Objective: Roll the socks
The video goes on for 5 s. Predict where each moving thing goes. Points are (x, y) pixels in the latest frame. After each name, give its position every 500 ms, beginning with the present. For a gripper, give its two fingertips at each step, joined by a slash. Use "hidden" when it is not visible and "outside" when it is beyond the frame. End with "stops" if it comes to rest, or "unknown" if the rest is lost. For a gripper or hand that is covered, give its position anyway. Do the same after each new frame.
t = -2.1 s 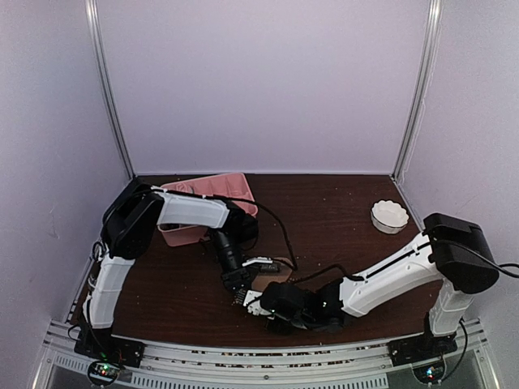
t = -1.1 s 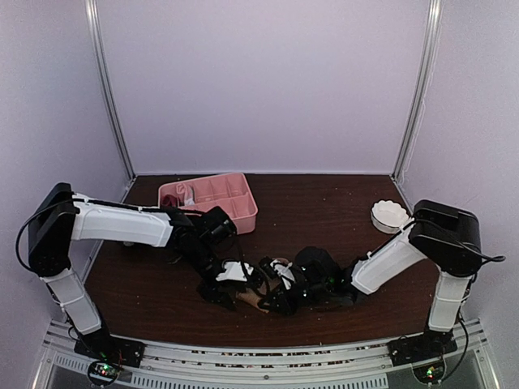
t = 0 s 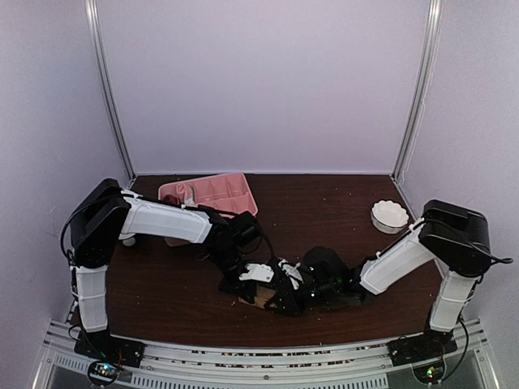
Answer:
robot's left gripper: (254, 301)/(253, 302) (254, 306)/(254, 307) (254, 305)/(254, 306) (254, 306)/(254, 306) (254, 306)/(254, 306) (249, 297)/(245, 311) (239, 261)/(238, 289) (234, 252)/(234, 273) (248, 293)/(242, 309) (248, 296)/(247, 300) (250, 295)/(249, 295)
robot's right gripper: (268, 309)/(272, 306) (292, 317)/(310, 300) (308, 311)/(333, 288) (262, 332)/(268, 312) (262, 314)/(264, 304) (261, 308)/(262, 307) (263, 314)/(264, 312) (262, 312)/(263, 311) (260, 312)/(261, 312) (259, 310)/(260, 310) (269, 306)/(275, 304)

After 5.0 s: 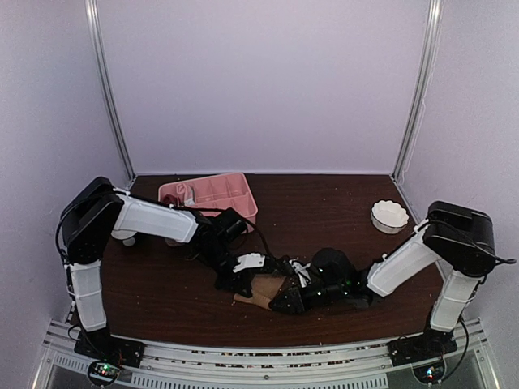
robot's left gripper: (250, 294)/(250, 295) (251, 293)/(251, 293) (250, 294)/(250, 294) (251, 293)/(251, 294) (251, 293)/(251, 294) (251, 293)/(251, 294) (242, 286)/(240, 294) (235, 272)/(230, 287) (250, 277)/(242, 296) (252, 285)/(250, 291) (254, 292)/(253, 293)
robot's right gripper: (270, 306)/(276, 304) (289, 301)/(313, 287) (304, 304)/(330, 282) (262, 320)/(269, 297) (258, 307)/(260, 294) (261, 302)/(264, 294) (259, 297)/(260, 295) (260, 299)/(261, 297) (259, 298)/(260, 297) (260, 298)/(261, 297) (268, 299)/(276, 293)

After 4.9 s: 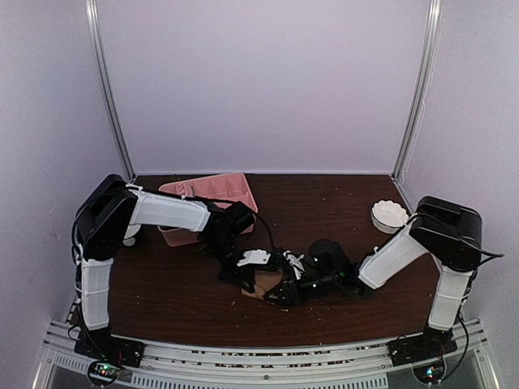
tan sock: (264, 286) (260, 292) (258, 294) (258, 294) (258, 294) (256, 293) (255, 292) (256, 293) (258, 295) stops
robot's left gripper: (253, 291)/(253, 291) (249, 302)/(248, 303) (248, 303)/(248, 304) (248, 306)/(248, 307) (248, 306)/(248, 306) (241, 293)/(239, 307) (234, 264)/(231, 291) (244, 288)/(237, 304) (250, 290)/(244, 304) (254, 293)/(252, 296) (249, 303)/(248, 305)
robot's right gripper: (265, 299)/(272, 294) (289, 300)/(312, 283) (292, 313)/(313, 285) (258, 321)/(264, 300) (260, 316)/(262, 303) (260, 307)/(261, 304) (261, 306)/(263, 304) (263, 305)/(264, 304) (262, 305)/(263, 304) (265, 305)/(267, 304) (283, 311)/(299, 293)

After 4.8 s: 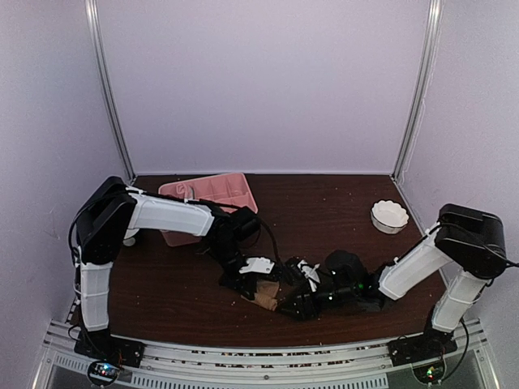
tan sock: (262, 295) (257, 300) (255, 300) (252, 300) (250, 299) (247, 300) (245, 301) (245, 302) (249, 302) (258, 300) (260, 298)
robot's left gripper: (253, 297)/(252, 300) (248, 306)/(247, 307) (246, 307)/(245, 308) (242, 307)/(242, 308) (239, 307)/(238, 308) (231, 286)/(225, 303) (229, 269)/(221, 296) (237, 290)/(231, 306) (240, 296)/(237, 301) (249, 299)/(248, 300) (248, 300)/(248, 301)
robot's right gripper: (278, 308)/(287, 299) (306, 284)/(330, 266) (287, 321)/(298, 300) (252, 315)/(255, 299) (250, 315)/(251, 304) (249, 315)/(249, 312) (249, 311)/(250, 310) (250, 309)/(251, 308) (250, 307)/(255, 306) (268, 305)/(276, 301) (283, 309)/(309, 287)

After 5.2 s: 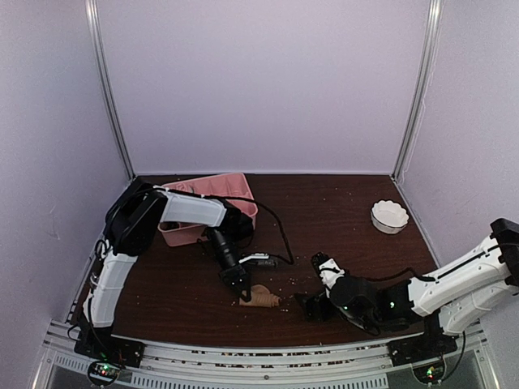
tan sock: (260, 297) (260, 297) (256, 298) (251, 299) (245, 300) (238, 300) (212, 277) (206, 274) (210, 271) (207, 263) (203, 258)
robot's left gripper: (248, 301)/(248, 301) (247, 301)/(247, 301) (246, 301)/(246, 302) (238, 287)/(231, 304) (218, 223)/(221, 249) (218, 233)/(204, 267) (217, 256)/(203, 285) (207, 264)/(202, 274) (203, 259)/(200, 265) (202, 244)/(196, 257) (195, 246)/(194, 249)
robot's right gripper: (295, 297)/(324, 278) (266, 318)/(275, 291) (258, 307)/(260, 294) (256, 307)/(256, 305) (250, 316)/(251, 314) (240, 304)/(242, 303) (208, 273)/(210, 273) (202, 272)/(203, 272) (201, 269)/(202, 269) (199, 259)/(199, 260) (197, 252)/(203, 260)

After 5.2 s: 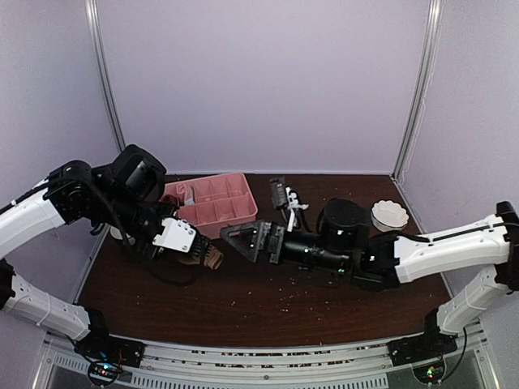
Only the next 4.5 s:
tan sock: (201, 256) (207, 254) (210, 258) (204, 256) (201, 252) (200, 250) (200, 249) (201, 245) (204, 238) (207, 234)
robot's left gripper: (195, 246)/(193, 249) (206, 258)/(205, 260) (211, 265)/(209, 267) (207, 264)/(206, 266) (201, 255)/(200, 257) (205, 252)/(199, 260) (205, 254)/(191, 270) (189, 231)/(183, 247) (194, 234)/(191, 244) (190, 236)/(189, 238)
robot's right gripper: (220, 234)/(238, 236) (269, 247)/(298, 230) (207, 265)/(229, 231) (213, 258)/(223, 244) (204, 254)/(216, 241) (209, 252)/(211, 250) (211, 253)/(213, 251) (210, 246)/(212, 245) (204, 244)/(206, 243) (203, 239)/(205, 239)

